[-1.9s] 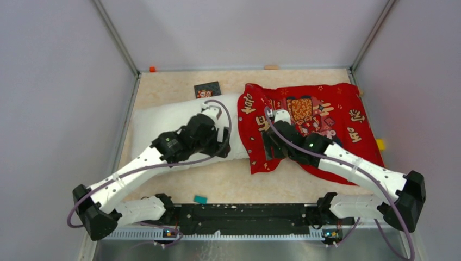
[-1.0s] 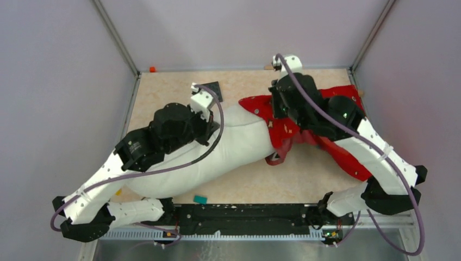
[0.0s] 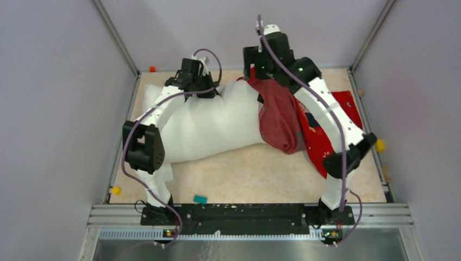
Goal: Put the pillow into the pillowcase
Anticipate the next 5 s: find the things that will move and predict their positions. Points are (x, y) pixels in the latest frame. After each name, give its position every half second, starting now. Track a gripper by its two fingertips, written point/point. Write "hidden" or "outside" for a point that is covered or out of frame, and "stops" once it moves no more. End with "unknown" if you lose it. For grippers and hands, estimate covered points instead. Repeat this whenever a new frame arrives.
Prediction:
white pillow: (215, 122) (215, 121) (216, 115) (219, 113) (222, 125) (218, 129) (210, 128) stops
red patterned pillowcase: (307, 120) (307, 120) (307, 118) (306, 114) (293, 113) (284, 115) (276, 117) (274, 115) (274, 104) (273, 107) (280, 107)
robot's left gripper: (219, 96)/(219, 96) (203, 89)/(221, 86) (186, 115)/(206, 111) (203, 108)/(203, 108) (210, 108)/(210, 108) (187, 113)/(187, 113) (184, 113)/(184, 113) (186, 114)/(186, 114) (190, 117)/(190, 117) (195, 117)/(195, 117) (194, 114)/(194, 114)
robot's right gripper: (245, 72)/(265, 69) (251, 107)/(269, 104) (249, 96)/(262, 95) (254, 107)/(262, 106) (222, 96)/(222, 96) (231, 111)/(249, 106) (284, 142)/(302, 144) (299, 142)/(299, 142) (325, 50)/(325, 50) (313, 62)/(327, 65) (266, 104)/(284, 103)

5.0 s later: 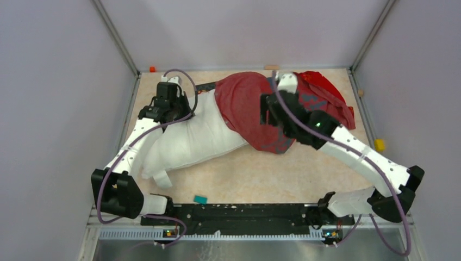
white pillow: (210, 126) (210, 126) (211, 129) (214, 135) (217, 136) (218, 133) (215, 128) stops
red patterned pillowcase: (281, 107) (281, 106) (284, 111) (292, 125) (296, 126) (296, 123) (295, 120) (294, 114) (294, 113) (285, 124) (286, 131)
robot's left gripper: (193, 114)/(193, 114) (193, 114)/(193, 114) (193, 114)/(193, 114) (204, 113)/(204, 113) (206, 117)/(227, 120) (233, 134)/(233, 134) (224, 115)/(224, 115) (223, 113)/(223, 113) (223, 113)/(223, 113) (219, 107)/(219, 107) (219, 107)/(219, 107)
robot's right gripper: (262, 111)/(280, 110) (247, 143)/(263, 139) (246, 119)/(246, 119) (248, 107)/(248, 107) (252, 101)/(252, 101) (253, 100)/(254, 100) (255, 84)/(273, 83) (257, 142)/(268, 139) (263, 129)/(277, 127) (243, 98)/(244, 98) (243, 100)/(255, 98)

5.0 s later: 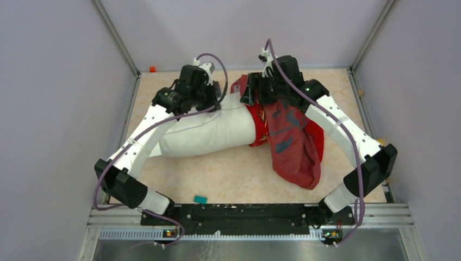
white pillow: (212, 126) (204, 117) (200, 113) (202, 115) (204, 118) stops
red patterned pillowcase: (287, 132) (278, 122) (274, 116) (277, 106) (283, 99) (280, 103) (286, 103) stops
robot's left gripper: (219, 106)/(219, 106) (209, 95)/(209, 95) (205, 93)/(205, 93) (206, 95)/(206, 95) (212, 103)/(212, 103) stops
robot's right gripper: (242, 99)/(256, 98) (269, 108)/(288, 107) (280, 142)/(289, 141) (298, 87)/(298, 87) (314, 72)/(321, 73) (267, 70)/(284, 69) (241, 99)/(254, 94) (241, 90)/(241, 90) (254, 80)/(261, 78) (241, 77)/(250, 75) (238, 89)/(242, 87)

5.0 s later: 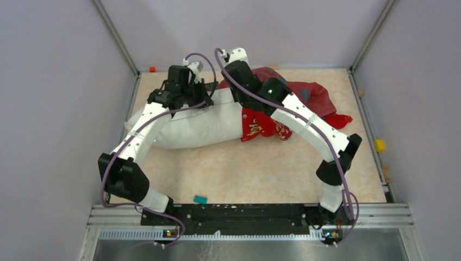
white pillow: (204, 119) (204, 119) (204, 118) (204, 117) (208, 121) (220, 136) (241, 135) (231, 129) (222, 124) (215, 120) (221, 119)
red patterned pillowcase: (285, 103) (285, 103) (282, 105) (278, 105) (275, 101) (280, 100) (299, 90) (300, 99) (301, 107) (301, 113) (302, 111)
robot's left gripper: (212, 102)/(212, 102) (212, 102)/(212, 102) (213, 102)/(213, 102) (213, 100)/(213, 100) (214, 99)/(214, 99) (232, 112)/(232, 112) (240, 95)/(241, 95) (205, 75)/(223, 72) (164, 115)/(184, 108) (167, 126)/(182, 118) (180, 120)/(180, 120)
robot's right gripper: (238, 89)/(243, 88) (250, 90)/(259, 88) (225, 91)/(225, 91) (224, 93)/(235, 89) (274, 94)/(292, 91) (283, 87)/(283, 87) (288, 50)/(288, 50) (255, 75)/(268, 74) (260, 65)/(278, 63) (250, 106)/(266, 101) (251, 93)/(251, 93)

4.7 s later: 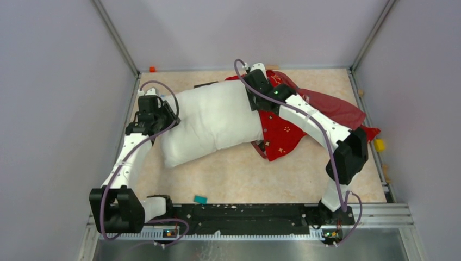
white pillow: (216, 120) (223, 119) (231, 118) (232, 118) (232, 118) (235, 118) (239, 119) (238, 125) (233, 121) (227, 118) (225, 117)
red patterned pillowcase: (301, 113) (303, 110) (306, 106) (302, 105) (302, 104) (306, 104) (313, 104) (306, 97) (300, 91) (293, 85) (287, 82)
robot's left gripper: (173, 122)/(179, 119) (190, 120)/(190, 120) (198, 120)/(198, 120) (198, 119)/(198, 119) (198, 119)/(198, 119) (200, 120)/(200, 120) (216, 115)/(217, 115) (213, 107)/(231, 110) (211, 113)/(220, 114) (205, 101)/(205, 101) (203, 101)/(204, 101)
robot's right gripper: (257, 103)/(263, 101) (224, 97)/(224, 97) (234, 109)/(244, 105) (265, 137)/(280, 134) (267, 134)/(277, 132) (255, 127)/(255, 127) (238, 94)/(238, 94) (235, 87)/(235, 87) (226, 80)/(226, 80) (218, 83)/(234, 79) (245, 88)/(264, 84)

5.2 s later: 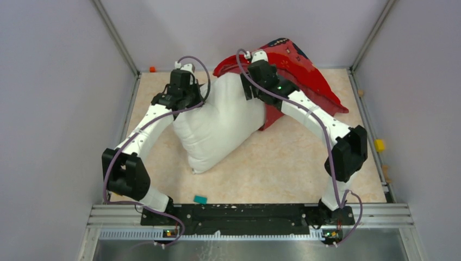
red patterned pillowcase: (286, 81) (276, 77) (268, 75) (274, 84) (276, 88) (274, 88) (274, 87) (272, 85) (272, 84) (273, 84) (281, 92)
robot's left gripper: (203, 101)/(203, 101) (199, 106)/(199, 106) (197, 112)/(197, 112) (189, 101)/(204, 95) (162, 110)/(183, 102) (193, 145)/(211, 139) (203, 133)/(203, 133) (199, 130)/(199, 130) (198, 130)/(198, 130) (195, 129)/(195, 129) (209, 127)/(209, 127)
robot's right gripper: (251, 90)/(269, 85) (265, 79)/(265, 79) (226, 114)/(226, 114) (237, 107)/(237, 107) (232, 99)/(232, 99) (230, 100)/(230, 100) (239, 112)/(257, 105) (251, 123)/(269, 116) (261, 117)/(266, 115) (270, 105)/(270, 105) (221, 103)/(221, 103)

